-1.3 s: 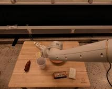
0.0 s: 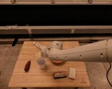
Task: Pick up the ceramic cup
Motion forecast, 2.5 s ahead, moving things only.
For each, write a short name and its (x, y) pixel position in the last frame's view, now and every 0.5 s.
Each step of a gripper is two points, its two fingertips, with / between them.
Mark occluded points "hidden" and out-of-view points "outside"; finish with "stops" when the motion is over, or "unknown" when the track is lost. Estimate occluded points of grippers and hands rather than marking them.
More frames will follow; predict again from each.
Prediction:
small pale yellow piece: (39, 55) (39, 55) (39, 56) (40, 58) (41, 60) (42, 61)
robot's right gripper: (36, 56)/(47, 53) (36, 56)/(47, 53) (37, 58)/(48, 53) (39, 61)/(49, 56) (40, 63)/(49, 57) (41, 63)/(48, 59)

